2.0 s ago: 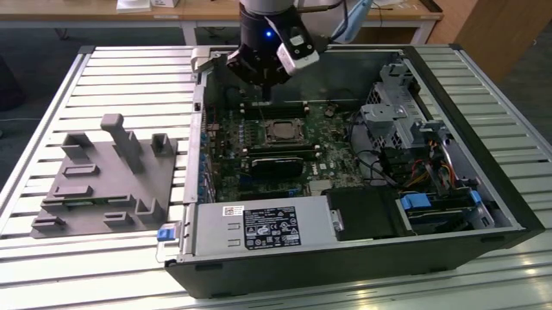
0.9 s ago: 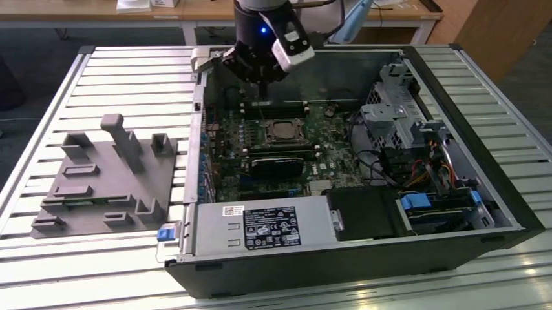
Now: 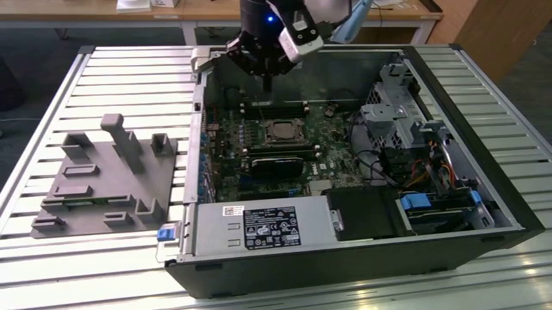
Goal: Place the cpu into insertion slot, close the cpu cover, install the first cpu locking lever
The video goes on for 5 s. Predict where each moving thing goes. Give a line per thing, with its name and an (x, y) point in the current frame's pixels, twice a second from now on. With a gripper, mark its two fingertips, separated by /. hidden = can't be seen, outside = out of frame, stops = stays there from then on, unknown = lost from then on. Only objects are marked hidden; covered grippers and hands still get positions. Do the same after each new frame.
gripper: (268, 96)/(267, 96) (286, 82)/(286, 82) (291, 79)/(291, 79) (291, 79)/(291, 79) (291, 79)/(291, 79) (291, 79)/(290, 79) (287, 79)/(287, 79) (287, 79)/(286, 79) (286, 81)/(286, 81) (284, 82)/(284, 82) (283, 85)/(283, 85)

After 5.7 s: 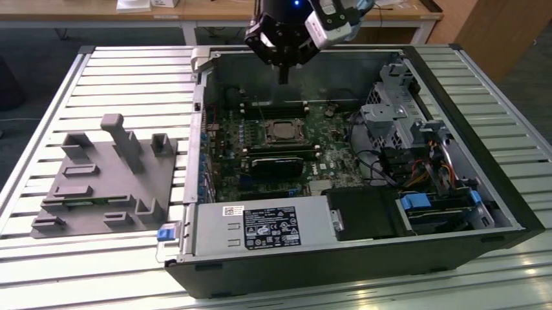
gripper: (282, 88)/(282, 88) (281, 89)/(280, 89) (277, 91)/(277, 91) (276, 95)/(276, 95) (276, 97)/(276, 97) (274, 99)/(274, 99) (271, 101)/(271, 101) (271, 104)/(270, 104) (270, 105)/(270, 105) (268, 107)/(267, 107) (267, 109)/(267, 109)

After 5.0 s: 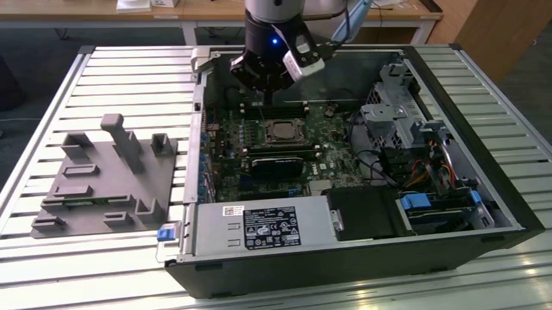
gripper: (267, 109)/(267, 109) (267, 111)/(267, 111) (267, 113)/(266, 113) (264, 114)/(264, 114) (261, 115)/(261, 115) (261, 115)/(260, 115) (260, 115)/(259, 115) (259, 115)/(258, 115) stops

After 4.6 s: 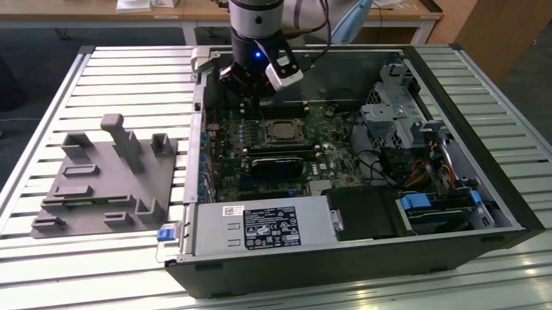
thin metal CPU locking lever: (261, 113) (261, 113) (261, 113) (261, 113) (261, 113) (261, 113) (261, 113) (261, 113) (262, 112) (264, 111) (274, 113)
gripper: (256, 114)/(255, 114) (255, 114)/(255, 114) (253, 112)/(253, 112) (252, 111)/(252, 111) (252, 111)/(251, 111) (251, 109)/(251, 109) (251, 108)/(251, 108) (252, 108)/(251, 108) (254, 108)/(254, 108) (259, 108)/(259, 108) (265, 107)/(265, 107)

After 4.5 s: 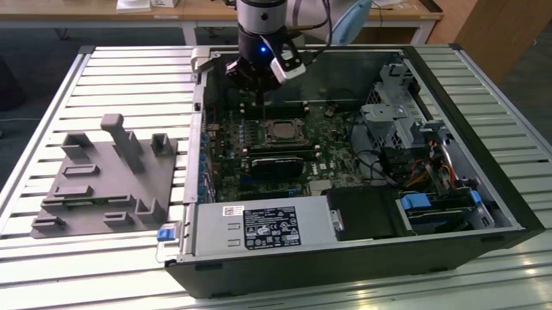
thin metal CPU locking lever: (264, 111) (274, 113) (279, 114) stops
gripper: (259, 108)/(259, 108) (265, 107)/(265, 107) (267, 107)/(267, 107) (267, 106)/(267, 106) (268, 108)/(267, 108) (270, 110)/(269, 110) (271, 110)/(271, 110) (273, 111)/(272, 111) (274, 111)/(274, 111) stops

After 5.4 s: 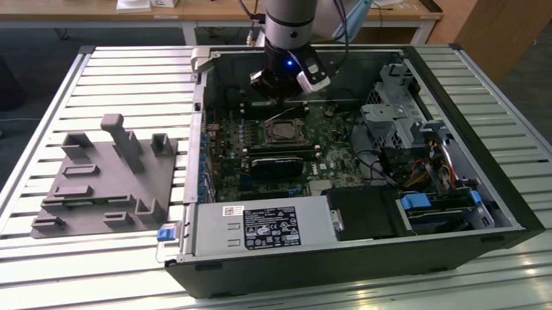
gripper: (278, 112)/(278, 112) (279, 113)/(279, 113) (279, 113)/(279, 113) (280, 113)/(280, 113) (281, 113)/(281, 113) (283, 113)/(283, 113) (285, 114)/(284, 114) (286, 115)/(286, 115) stops

